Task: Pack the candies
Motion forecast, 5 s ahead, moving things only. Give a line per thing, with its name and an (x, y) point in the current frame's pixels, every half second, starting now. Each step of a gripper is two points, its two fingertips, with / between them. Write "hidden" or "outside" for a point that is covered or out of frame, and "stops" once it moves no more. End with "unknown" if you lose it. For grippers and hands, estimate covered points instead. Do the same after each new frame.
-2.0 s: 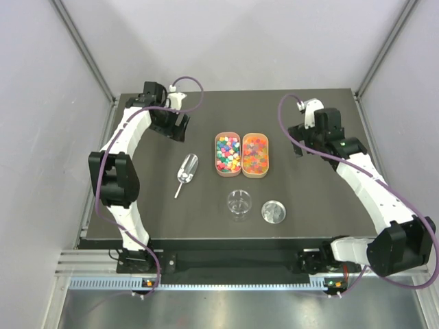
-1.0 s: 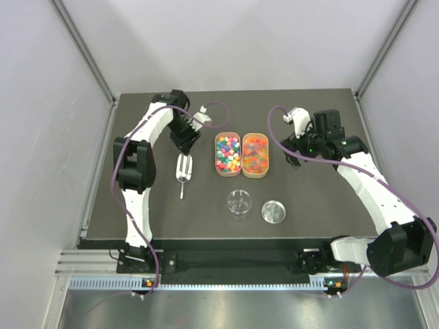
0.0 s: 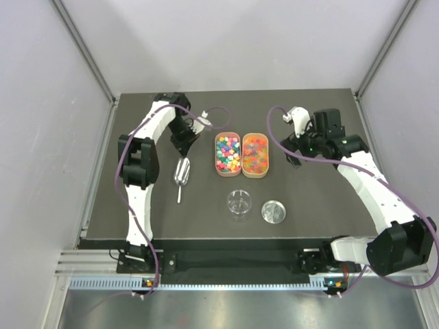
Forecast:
metal scoop: (182, 174) (204, 137) (216, 111) (222, 100) (222, 103) (222, 104) (223, 104) (223, 105) (248, 125) (257, 147) (260, 158)
robot's left gripper: (185, 157)/(185, 157) (197, 119)/(197, 119) (207, 93)/(207, 93) (209, 88)/(209, 88) (209, 90)/(209, 90) (209, 92)/(209, 92) (209, 93)/(209, 93) (209, 97)/(209, 90) (202, 91)/(210, 87) (192, 131)/(209, 136) (184, 135)/(202, 141)
robot's right gripper: (288, 158)/(307, 142) (281, 130)/(302, 113) (258, 134)/(274, 117) (237, 133)/(251, 118) (233, 126)/(246, 112) (234, 120)/(240, 114) (234, 117)/(240, 112) (237, 116)/(238, 115) (262, 137)/(264, 136) (267, 158)/(269, 157) (267, 165)/(269, 165)

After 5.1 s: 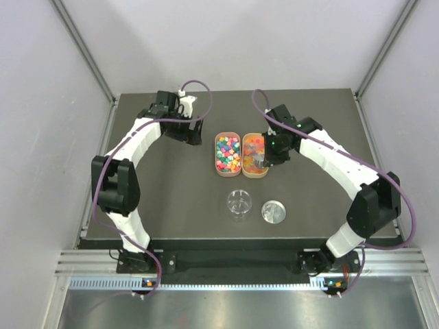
metal scoop: (260, 161) (261, 167) (260, 172) (257, 168) (255, 162) (255, 157) (255, 155) (257, 153) (257, 151) (255, 146) (252, 143)
robot's left gripper: (183, 137)/(201, 143) (186, 141)/(204, 149) (185, 144)/(204, 151) (186, 146)/(205, 153) (186, 146)/(204, 153) (186, 146)/(205, 153) (186, 147)/(205, 154) (188, 148)/(206, 155) (188, 149)/(207, 156) (189, 149)/(207, 156) (187, 145)/(205, 154)
robot's right gripper: (266, 165)/(267, 165) (263, 170)/(265, 170) (263, 176)/(265, 176) (261, 172)/(263, 172) (258, 166)/(260, 166) (258, 167)/(259, 167) (258, 167)/(259, 167) (259, 170)/(260, 170) (259, 173)/(261, 173) (259, 175)/(260, 175) (261, 160)/(263, 159)

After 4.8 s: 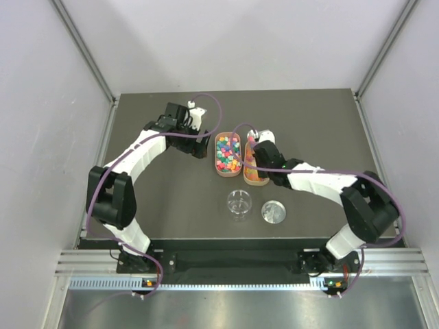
metal scoop: (254, 143) (248, 145) (251, 177) (257, 192) (258, 195) (254, 197) (254, 200) (254, 200) (252, 197) (249, 195) (246, 188)
robot's left gripper: (188, 147)/(206, 155) (184, 143)/(202, 153) (180, 141)/(198, 152) (177, 140)/(196, 151) (177, 138)/(196, 149) (175, 136)/(195, 146) stops
robot's right gripper: (261, 167)/(263, 167) (262, 167)/(263, 166) (278, 188)/(279, 186) (289, 197)/(289, 195) (289, 189)/(289, 187) (285, 191)/(284, 189) (285, 193)/(284, 191) (286, 189)/(286, 187) (286, 186)/(285, 184) (285, 182)/(284, 181) (283, 180)/(283, 178)

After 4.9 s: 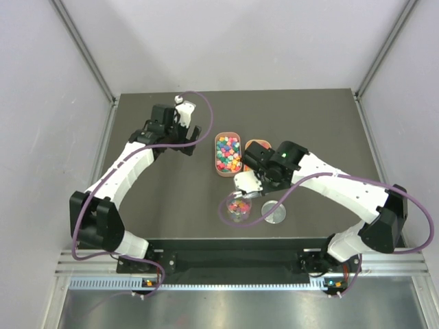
metal scoop: (248, 194) (237, 159) (240, 136) (234, 159) (233, 167) (232, 170) (232, 170) (233, 169) (232, 166) (232, 162) (231, 158)
robot's left gripper: (174, 137)/(194, 146) (178, 124)/(199, 134) (179, 123)/(199, 132) (178, 132)/(197, 140) (178, 135)/(198, 142) (177, 139)/(197, 146) (190, 131)/(208, 138) (211, 123)/(224, 127) (219, 134)/(228, 137) (218, 142)/(227, 144) (218, 142)/(226, 143)
robot's right gripper: (283, 181)/(283, 179) (269, 168)/(270, 166) (256, 156)/(257, 155) (241, 172)/(243, 172) (242, 182)/(243, 183) (241, 184)/(242, 185) (239, 182)/(241, 182) (240, 179)/(242, 180) (239, 178)/(241, 178) (238, 175)/(239, 175) (236, 172)/(238, 172)

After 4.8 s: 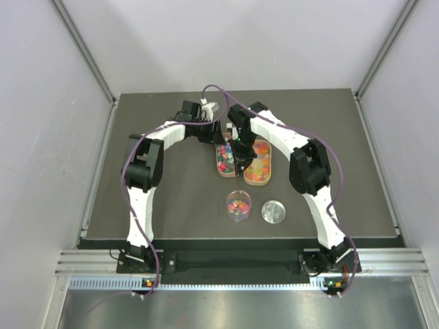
metal scoop: (232, 161) (231, 155) (230, 151) (229, 148) (228, 146) (228, 144) (228, 141) (227, 135) (227, 127) (231, 141) (247, 178)
teal star candy: hidden hidden hidden hidden hidden (222, 136) (222, 133) (224, 119) (226, 108) stops
robot's left gripper: (218, 142)/(226, 144) (218, 140)/(227, 141) (216, 128)/(226, 131) (211, 125)/(222, 127) (206, 125)/(217, 127) (187, 121)/(199, 122) (187, 121)/(200, 123) (186, 125)/(199, 126) (182, 125)/(196, 128) (179, 122)/(193, 126) (177, 131)/(191, 136)
robot's right gripper: (238, 175)/(239, 175) (236, 172)/(237, 171) (234, 169)/(236, 169) (233, 168)/(235, 167) (232, 166)/(233, 166) (233, 166)/(235, 165) (236, 163)/(238, 162) (237, 161)/(239, 161) (237, 149)/(239, 148) (248, 155)/(249, 153) (277, 184)/(277, 182)

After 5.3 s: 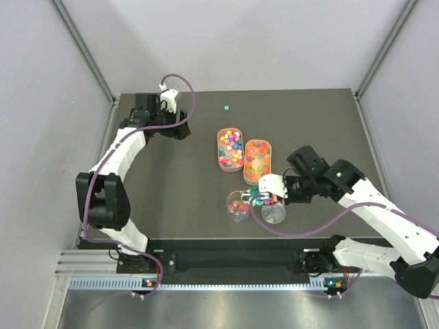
metal scoop: (259, 197) (261, 199) (259, 201) (257, 197) (254, 195) (252, 194) (245, 164) (249, 140) (254, 140) (258, 160) (259, 170)
robot's left gripper: (176, 128)/(190, 132) (175, 133)/(190, 138) (175, 137)/(189, 141) (174, 140)/(189, 144) (174, 139)/(189, 144) (172, 139)/(188, 143) (176, 128)/(191, 132) (193, 112)/(206, 119) (209, 115)/(221, 123) (227, 109)/(239, 118) (239, 113)/(250, 121)
robot's right gripper: (290, 196)/(290, 194) (291, 192)/(291, 190) (290, 189)/(290, 187) (288, 185)/(287, 183) (286, 181)/(285, 179) (285, 177)/(285, 175) (284, 168)/(284, 166) (274, 153)/(275, 152) (272, 162)/(274, 162) (267, 186)/(269, 186) (267, 188)/(269, 188)

